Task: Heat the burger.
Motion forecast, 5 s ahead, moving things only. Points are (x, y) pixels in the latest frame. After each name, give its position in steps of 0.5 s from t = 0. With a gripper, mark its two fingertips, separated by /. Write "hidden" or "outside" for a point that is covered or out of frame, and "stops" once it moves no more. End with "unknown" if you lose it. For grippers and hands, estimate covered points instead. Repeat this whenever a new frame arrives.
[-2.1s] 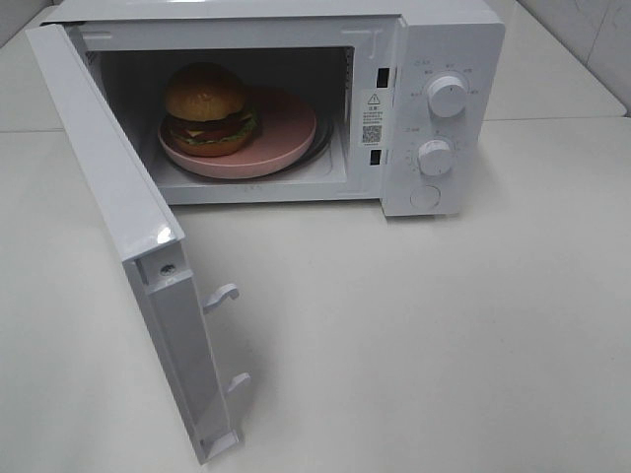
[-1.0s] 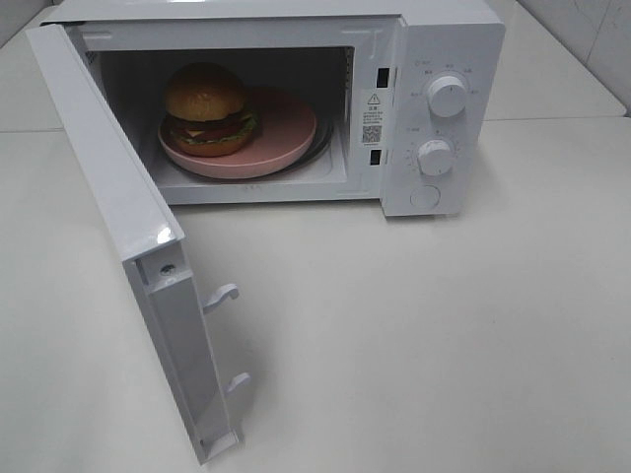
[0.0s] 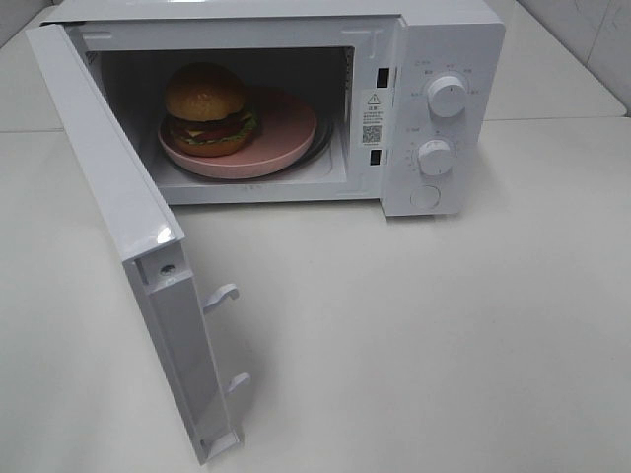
white microwave door: (130, 223) (130, 223) (130, 223) (130, 223) (130, 223) (130, 223) (130, 223) (130, 223) (130, 223) (133, 222) (150, 216)
left gripper: outside outside outside outside outside outside outside (7, 142)/(8, 148) (39, 137)/(41, 148) (57, 139)/(59, 150) (72, 140)/(74, 150)

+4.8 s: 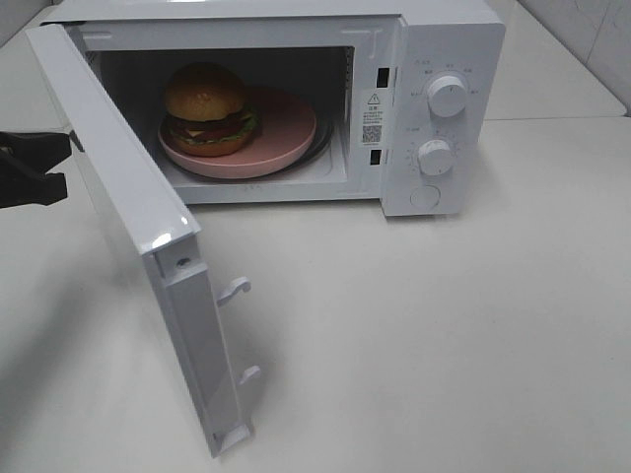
white microwave door: (138, 221) (168, 208) (217, 170) (228, 135) (231, 129) (231, 129) (231, 128) stops
left gripper: (68, 140)/(70, 151) (79, 139)/(81, 150) (123, 129)/(124, 141) (149, 118)/(151, 129) (164, 100)/(166, 112) (199, 95)/(201, 107) (241, 102)/(242, 115) (278, 104)/(278, 117) (312, 102)/(313, 114) (337, 101)/(337, 112) (360, 100)/(361, 111)

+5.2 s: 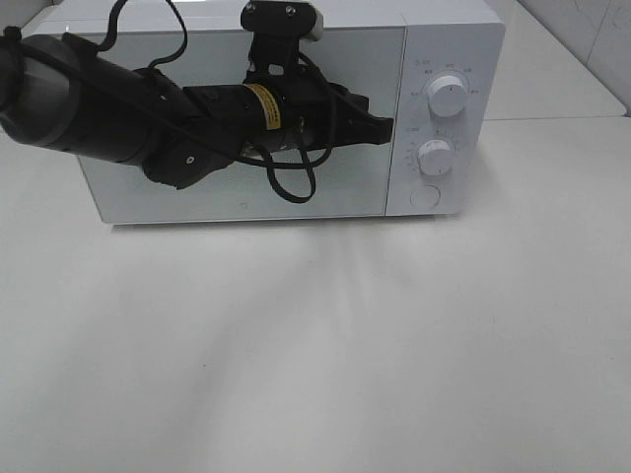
left gripper: (367, 101)/(368, 111) (383, 112)/(386, 123) (373, 191)/(378, 200) outside outside outside outside outside outside outside outside

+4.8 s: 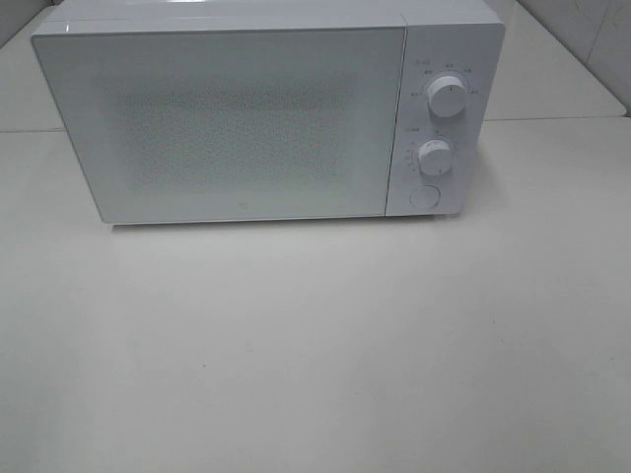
right gripper: outside outside outside outside outside outside outside (545, 115)/(549, 104) (515, 148)/(519, 138) (483, 174)/(488, 165) (437, 195)/(444, 187)

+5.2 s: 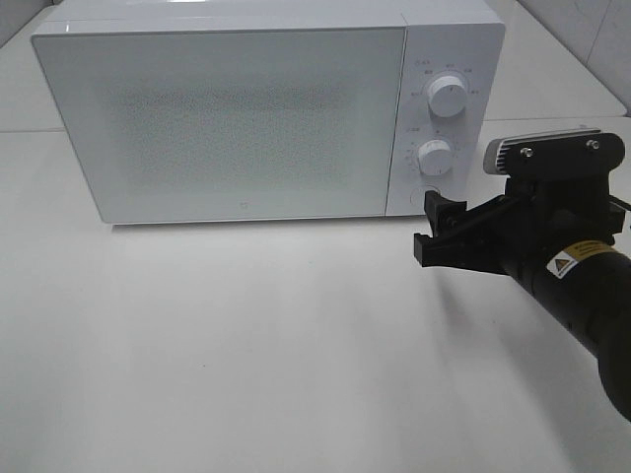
white microwave door: (231, 123) (231, 123) (231, 123) (231, 123) (231, 123) (231, 123) (231, 123) (231, 123) (231, 123) (231, 123) (200, 159)
right gripper: (425, 204)/(432, 196) (447, 191)/(455, 184) (456, 202)/(461, 209) (445, 214)/(449, 222) (440, 212)/(443, 220) (430, 205)/(433, 213) (419, 198)/(422, 206) (421, 191)/(423, 198) (418, 193)/(420, 201) stops

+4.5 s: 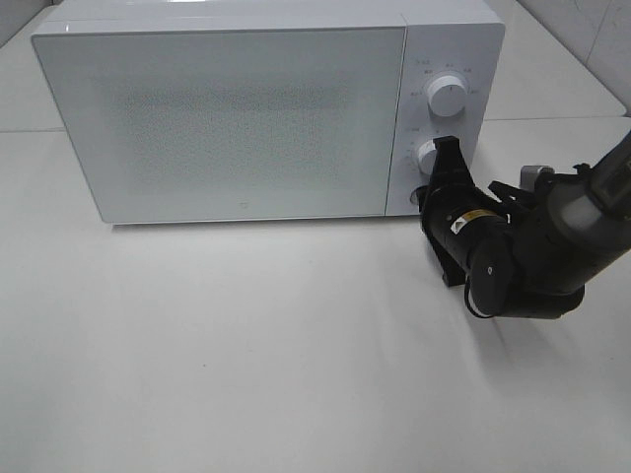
white microwave door: (231, 123) (200, 159) (169, 194) (149, 217) stops
right gripper: (417, 191)/(419, 199) (415, 192)/(417, 200) (413, 193)/(415, 201) (414, 193)/(416, 200) (422, 198)/(424, 206) (433, 209)/(436, 217) (444, 220)/(448, 227) (453, 245)/(458, 251) (464, 273)/(469, 280) (481, 273)/(486, 279) (488, 262)/(495, 269)

